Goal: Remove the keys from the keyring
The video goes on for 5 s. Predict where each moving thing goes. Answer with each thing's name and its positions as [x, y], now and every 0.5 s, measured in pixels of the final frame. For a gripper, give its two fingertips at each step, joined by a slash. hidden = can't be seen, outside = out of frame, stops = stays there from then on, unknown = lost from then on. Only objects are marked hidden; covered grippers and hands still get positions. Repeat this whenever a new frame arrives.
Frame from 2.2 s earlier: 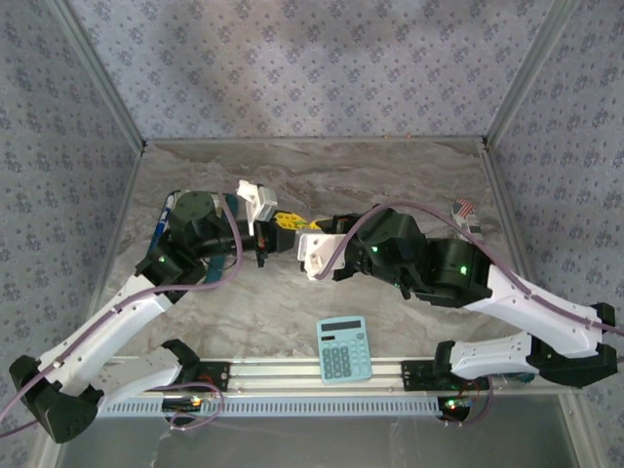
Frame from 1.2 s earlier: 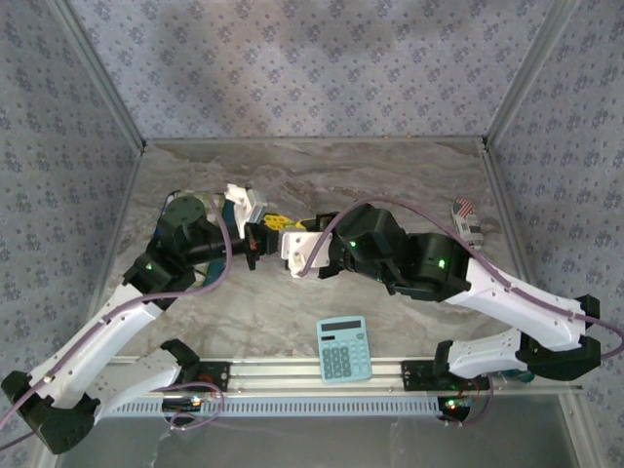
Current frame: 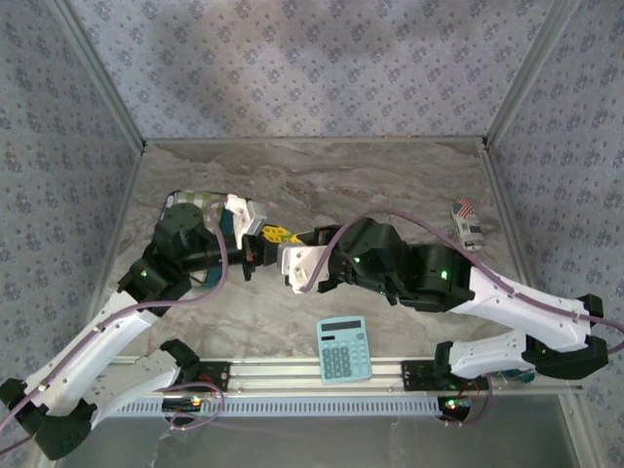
silver key on keyring with green tag: [289, 240] [287, 248] [276, 244] [269, 235] [271, 240] [276, 239] [275, 230] hidden [281, 212] [303, 221] [311, 222]
robot's left gripper: [295, 237]/[295, 237] [294, 246]/[294, 247] [286, 247]/[286, 247] [278, 237]/[278, 237] [281, 243]/[281, 243] [285, 249]/[285, 249] [267, 206]/[283, 219] [267, 201]/[288, 223] [278, 209]/[295, 237] [262, 211]/[274, 231] [287, 216]/[302, 244]
robot's right gripper: [290, 249]/[290, 248] [285, 259]/[285, 258] [274, 257]/[274, 257] [264, 245]/[264, 245] [270, 252]/[271, 251] [274, 257]/[274, 257] [274, 223]/[274, 223] [278, 212]/[278, 211] [286, 207]/[286, 207] [312, 213]/[312, 212] [312, 217]/[312, 216]

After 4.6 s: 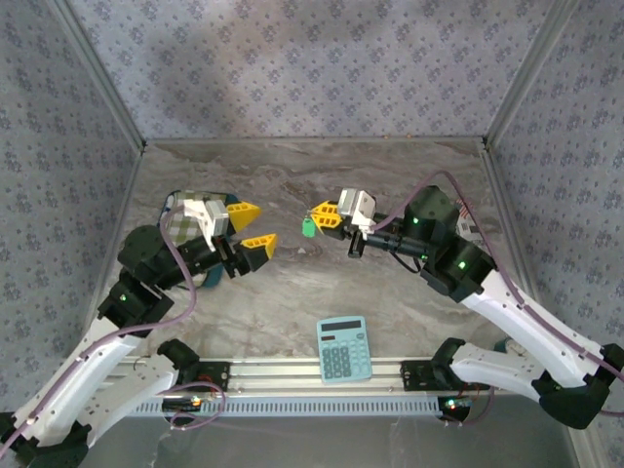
robot's left gripper: [263, 211]/[278, 234] [290, 210]/[306, 240] [300, 201]/[316, 225] [303, 200]/[312, 215] [304, 200]/[314, 217] [307, 203]/[317, 220] [308, 204]/[314, 214] [307, 201]/[316, 215] [310, 198]/[318, 213] [315, 206]/[316, 209] [315, 210]/[316, 210]

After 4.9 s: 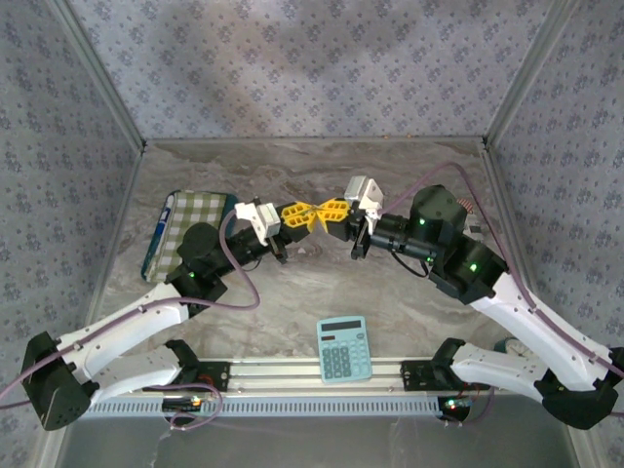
silver key on keyring with green tag: [309, 211] [311, 216] [310, 222] [310, 228] [309, 229] stops
robot's left gripper: [316, 210]/[316, 210] [316, 213]/[316, 214] [314, 218]/[314, 219] [314, 224]/[314, 224] [312, 222]/[312, 222] [310, 219]/[310, 220] [312, 227]/[312, 227] [308, 230]/[308, 230] [305, 233]/[305, 234] [311, 230]/[311, 230] [309, 223]/[309, 223]
robot's right gripper: [318, 212]/[319, 212] [321, 220]/[321, 220] [317, 230]/[317, 229] [316, 236]/[316, 236] [308, 237]/[308, 237] [312, 232]/[312, 232] [313, 242]/[313, 241] [308, 248]/[308, 247] [307, 251]/[307, 251] [315, 242]/[315, 242] [313, 231]/[314, 231]

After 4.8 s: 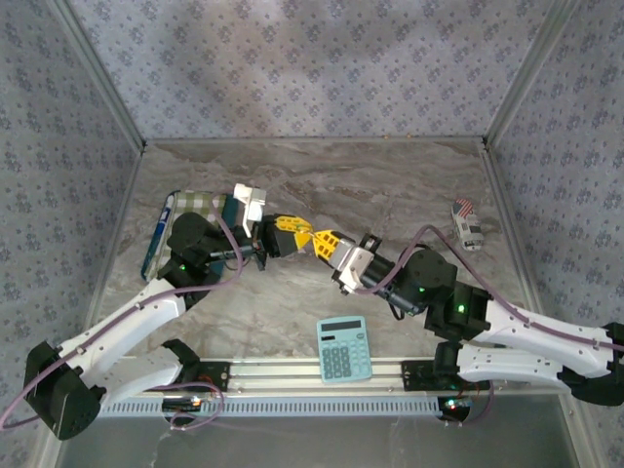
silver key on keyring with green tag: [307, 231] [305, 234] [302, 235] [299, 227] [301, 219] [305, 218] [306, 219] [309, 219] [318, 210] [313, 197] [307, 190]
robot's left gripper: [310, 227]/[310, 227] [306, 223]/[306, 223] [306, 232]/[306, 233] [305, 223]/[305, 223] [311, 219]/[311, 219] [316, 220]/[316, 221] [310, 212]/[317, 225] [302, 221]/[314, 246] [275, 205]/[291, 228] [286, 183]/[287, 191] [273, 189]/[287, 208]
robot's right gripper: [315, 238]/[315, 238] [312, 234]/[313, 234] [310, 249]/[310, 249] [300, 239]/[301, 238] [296, 230]/[296, 229] [303, 228]/[304, 227] [304, 226]/[304, 226] [310, 219]/[310, 219] [325, 203]/[325, 203] [314, 195]/[314, 194] [313, 179]/[313, 178]

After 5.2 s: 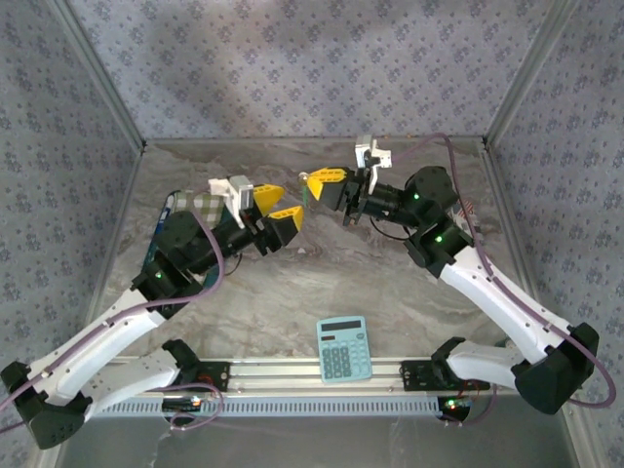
robot's left gripper: [284, 191]/[301, 208] [285, 188]/[299, 204] [281, 189]/[293, 207] [287, 182]/[293, 194] [295, 182]/[297, 189] [297, 187]/[297, 187] [298, 186]/[298, 186] [299, 185]/[299, 185] [300, 185]/[300, 185] [297, 181]/[297, 181] [296, 179]/[296, 179]
robot's right gripper: [309, 179]/[309, 179] [308, 178]/[308, 178] [308, 180]/[308, 179] [305, 182]/[305, 181] [304, 182]/[304, 182] [305, 181]/[305, 181] [306, 180]/[306, 180] [304, 178]/[304, 178] [305, 178]/[305, 178] [300, 175]/[300, 175] [298, 174]/[298, 174]

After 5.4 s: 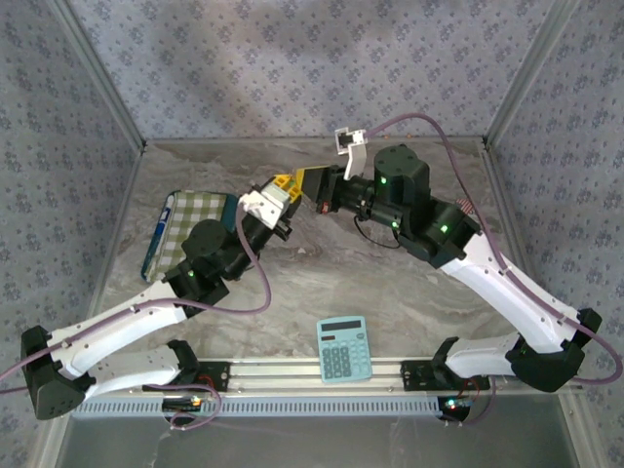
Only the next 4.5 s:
silver key on keyring with green tag: [296, 183] [310, 180] [329, 175] [308, 191] [299, 199] [297, 203] [295, 206] [303, 197] [312, 187] [307, 190]
robot's left gripper: [294, 178]/[300, 181] [289, 182]/[313, 201] [245, 166]/[268, 179] [281, 179]/[285, 195] [299, 187]/[299, 203] [300, 191]/[300, 196] [298, 190]/[298, 190] [286, 177]/[286, 177] [279, 176]/[283, 187] [290, 170]/[294, 184]
robot's right gripper: [297, 175]/[298, 175] [317, 173]/[317, 173] [336, 170]/[337, 170] [314, 187]/[314, 186] [310, 192]/[310, 192] [310, 193]/[310, 193] [311, 191]/[311, 190] [317, 189]/[317, 189] [325, 179]/[325, 178] [322, 187]/[322, 187]

